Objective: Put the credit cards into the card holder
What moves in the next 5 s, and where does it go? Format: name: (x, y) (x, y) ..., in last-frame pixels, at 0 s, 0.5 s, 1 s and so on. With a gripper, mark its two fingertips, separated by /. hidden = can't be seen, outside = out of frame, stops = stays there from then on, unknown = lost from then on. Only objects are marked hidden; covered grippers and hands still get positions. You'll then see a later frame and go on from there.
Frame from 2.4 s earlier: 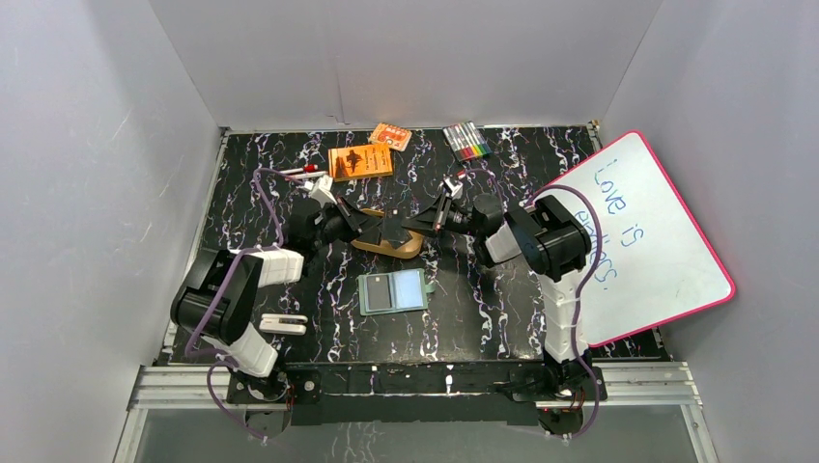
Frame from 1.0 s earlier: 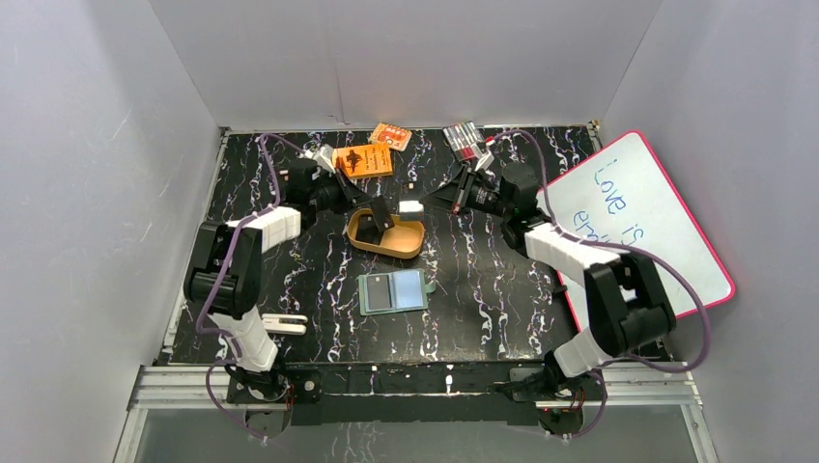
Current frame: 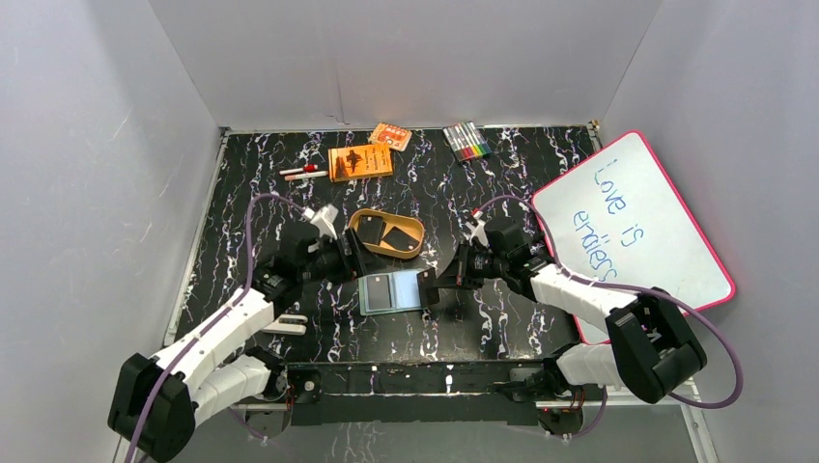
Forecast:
black credit card: (429, 287) (431, 292) (428, 294) (421, 297) (416, 298) (418, 291) (428, 279) (429, 289) (428, 295) (423, 296) (416, 298)
robot's left gripper: (366, 270)/(384, 263) (363, 286)/(380, 278) (362, 290)/(380, 282) (380, 284)/(402, 278) (387, 295)/(411, 290) (389, 291)/(410, 287) (381, 280)/(403, 276) (373, 289)/(395, 286) (372, 291)/(393, 288) (372, 292)/(393, 288) (379, 289)/(402, 285)
robot's right gripper: (435, 283)/(435, 283) (439, 290)/(439, 290) (433, 289)/(433, 289) (425, 291)/(425, 291) (420, 291)/(420, 291) (422, 288)/(422, 288) (429, 273)/(429, 273) (433, 286)/(433, 286) (436, 290)/(436, 290) (429, 290)/(429, 290) (421, 290)/(421, 290)

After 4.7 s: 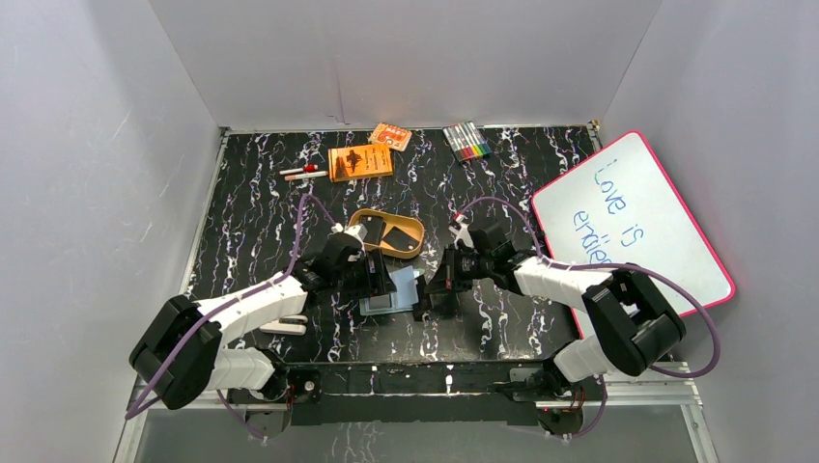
black credit card: (421, 297) (412, 300) (401, 302) (403, 290) (404, 282) (399, 283) (397, 285) (399, 289) stops
robot's left gripper: (371, 292)/(395, 288) (381, 288)/(404, 284) (368, 283)/(389, 279) (369, 281)/(384, 278) (365, 291)/(372, 290) (358, 294)/(365, 293) (354, 300)/(359, 299) stops
robot's right gripper: (426, 289)/(426, 289) (417, 293)/(417, 293) (407, 295)/(407, 295) (405, 289)/(405, 289) (411, 277)/(411, 277) (406, 278)/(406, 278) (404, 280)/(404, 280) (405, 285)/(405, 285) stops

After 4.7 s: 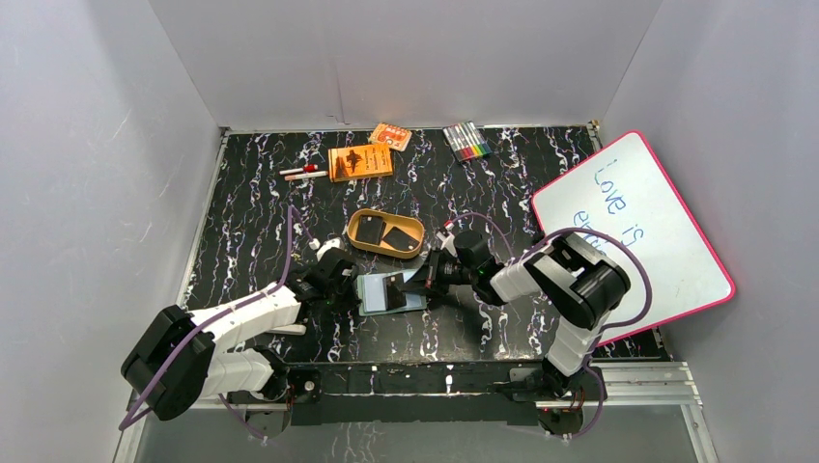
robot's left gripper: (356, 301)/(359, 301) (357, 301)/(359, 301) (357, 302)/(359, 301) (357, 301)/(359, 301) (357, 302)/(359, 302) (357, 303)/(360, 302) (354, 302)/(357, 301) (342, 289)/(356, 284) (337, 291)/(352, 285) (336, 293)/(351, 287) (344, 301)/(357, 296)
robot's right gripper: (402, 287)/(402, 287) (399, 285)/(399, 285) (399, 284)/(399, 284) (393, 290)/(393, 290) (391, 293)/(395, 295) (383, 292)/(389, 295) (382, 290)/(395, 294) (417, 279)/(436, 282) (429, 296)/(440, 298) (435, 293)/(435, 293) (417, 273)/(417, 273)

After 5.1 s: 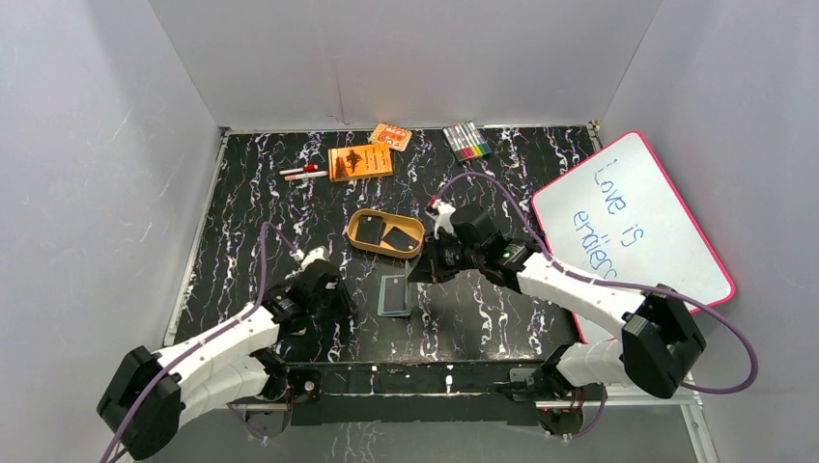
robot's left gripper: (347, 309)/(355, 306) (358, 310)/(361, 309) (359, 311)/(361, 310) (356, 310)/(358, 309) (367, 314)/(368, 313) (377, 316)/(378, 316) (360, 319)/(373, 313) (370, 290)/(378, 287) (372, 300)/(376, 299) stops
robot's right gripper: (410, 278)/(410, 278) (389, 288)/(389, 288) (365, 297)/(377, 294) (384, 280)/(400, 277) (406, 309)/(420, 309) (395, 302)/(406, 303) (392, 300)/(404, 301) (390, 299)/(402, 299) (388, 298)/(403, 299) (392, 303)/(409, 305) (386, 301)/(398, 304)

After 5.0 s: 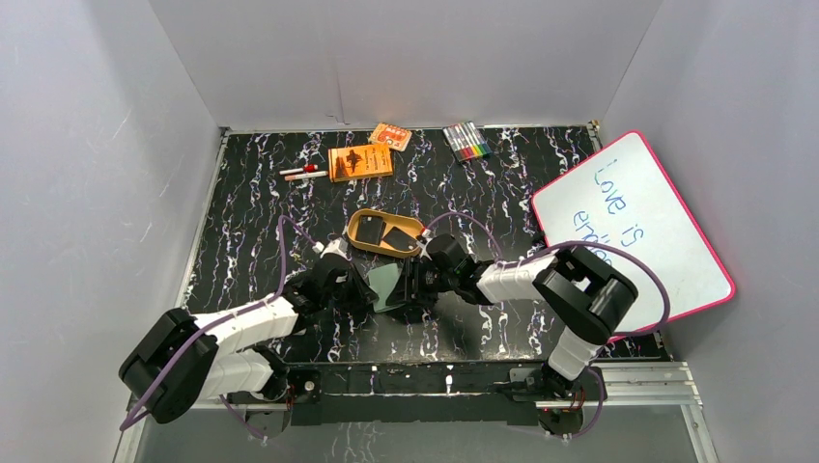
green card holder: (386, 287) (386, 285) (384, 284) (391, 216) (402, 165) (406, 155) (403, 160) (402, 162) (393, 179) (353, 250) (363, 276)
robot's left gripper: (374, 297)/(376, 296) (375, 296)/(378, 295) (364, 304)/(373, 300) (324, 235)/(352, 220) (329, 186)/(358, 170) (350, 163)/(373, 148) (378, 169)/(397, 155) (390, 165)/(396, 160) (384, 166)/(388, 165) (334, 239)/(338, 245) (348, 273)/(349, 283)
robot's right gripper: (387, 301)/(399, 304) (386, 298)/(393, 300) (389, 298)/(390, 298) (392, 240)/(393, 239) (428, 168)/(430, 166) (427, 153)/(429, 152) (422, 158)/(423, 157) (421, 159)/(422, 158) (399, 187)/(416, 162) (392, 241)/(409, 182) (395, 286)/(382, 241)

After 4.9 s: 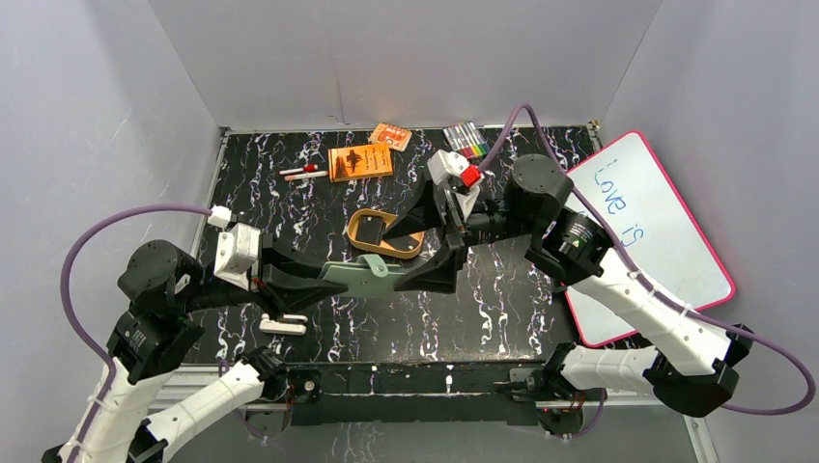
green card holder: (362, 278) (364, 272) (365, 265) (363, 264) (362, 247) (366, 228) (372, 211) (378, 194) (384, 177) (384, 175) (362, 187)
robot's left gripper: (348, 273)/(349, 283) (351, 269)/(351, 279) (356, 260)/(356, 270) (357, 258)/(358, 269) (347, 226)/(360, 272) (328, 217)/(340, 257) (371, 195)/(376, 211) (388, 185)/(389, 190) (390, 181)/(389, 185) (392, 181)/(391, 183) (366, 191)/(368, 192)
robot's right gripper: (392, 283)/(382, 237) (393, 286)/(379, 254) (385, 275)/(377, 258) (382, 274)/(377, 263) (378, 247)/(378, 245) (383, 229)/(383, 226) (396, 196)/(396, 194) (403, 182)/(404, 181) (403, 181)/(404, 180) (401, 181)/(402, 180) (407, 201)/(430, 189)

